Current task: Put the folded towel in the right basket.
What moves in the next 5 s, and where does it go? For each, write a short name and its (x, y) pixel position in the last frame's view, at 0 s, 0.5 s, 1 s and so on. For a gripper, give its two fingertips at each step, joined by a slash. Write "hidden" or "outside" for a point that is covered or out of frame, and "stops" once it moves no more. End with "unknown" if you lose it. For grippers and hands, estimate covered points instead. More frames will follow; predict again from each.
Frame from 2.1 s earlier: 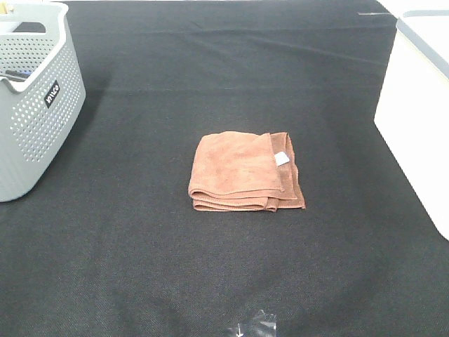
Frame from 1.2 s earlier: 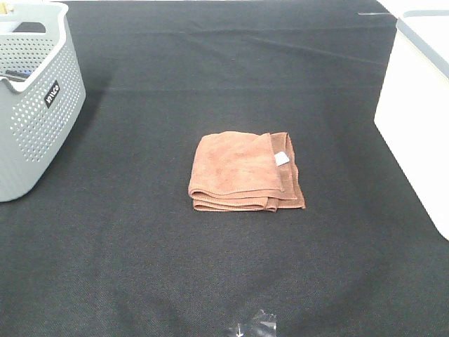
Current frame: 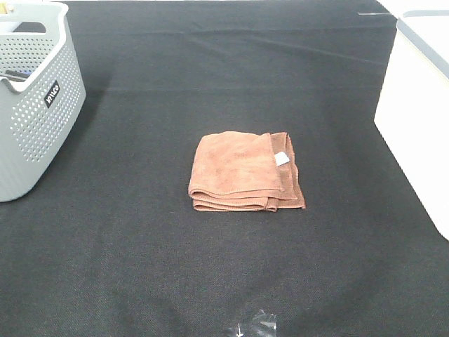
folded orange towel: (246, 171) (246, 171) (246, 171) (246, 171) (246, 171) (246, 171) (246, 171) (246, 171) (239, 172) (227, 172) (221, 169)
black robot gripper: outside outside outside outside outside (382, 71)/(432, 98) (307, 97)/(358, 121) (283, 139)/(328, 159) (258, 151)/(302, 170) (216, 152)/(261, 167) (196, 149)/(231, 159)

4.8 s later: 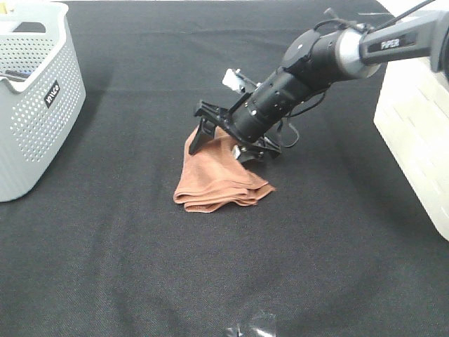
black robot gripper: (191, 153)/(236, 166) (205, 142)/(224, 148) outside outside outside outside outside outside outside outside outside

